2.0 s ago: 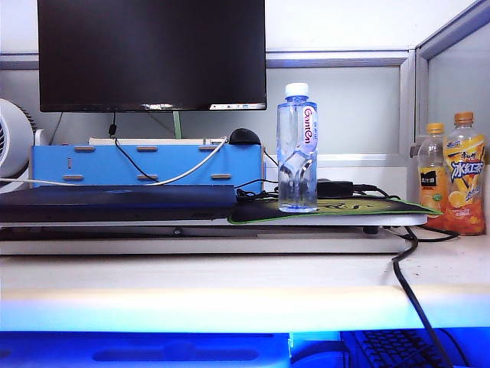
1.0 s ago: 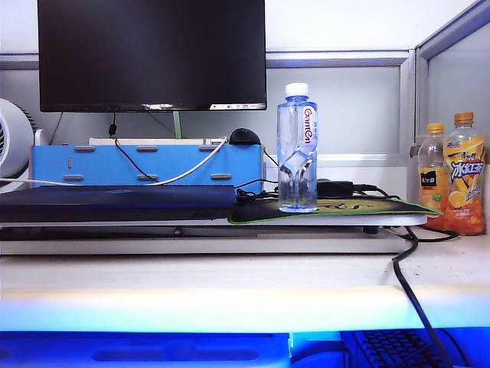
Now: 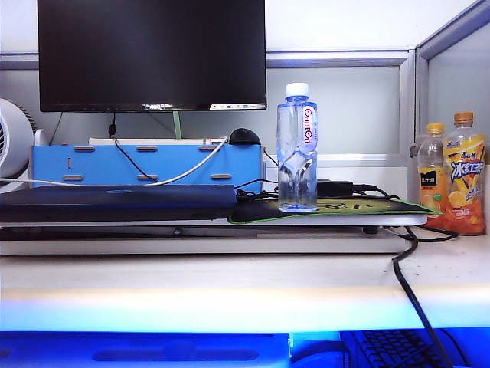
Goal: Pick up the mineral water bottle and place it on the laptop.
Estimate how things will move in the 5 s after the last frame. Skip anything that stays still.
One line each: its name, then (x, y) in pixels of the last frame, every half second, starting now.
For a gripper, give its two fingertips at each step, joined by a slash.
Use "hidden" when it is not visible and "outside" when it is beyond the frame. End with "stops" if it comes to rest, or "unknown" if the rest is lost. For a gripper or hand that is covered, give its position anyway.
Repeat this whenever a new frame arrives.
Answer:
clear mineral water bottle: (297, 149) (297, 149) (297, 149) (296, 149) (295, 149) (290, 142) (286, 135) (225, 90) (147, 118) (154, 132) (153, 133)
robot's right gripper: outside (390, 75)/(434, 92) (331, 105)/(379, 112) (284, 133)/(327, 134) (267, 151)/(308, 150) (271, 162)/(301, 161) (276, 156)/(291, 155) (215, 80)/(229, 84) (133, 129)/(149, 131) (129, 144)/(165, 143) (132, 59)/(179, 64)

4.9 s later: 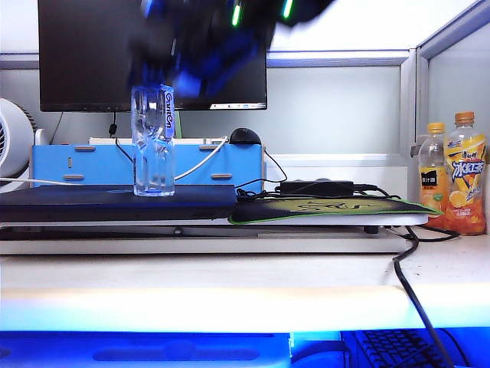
robot's right gripper: (126, 93)/(172, 95) outside outside outside outside outside outside outside outside stops

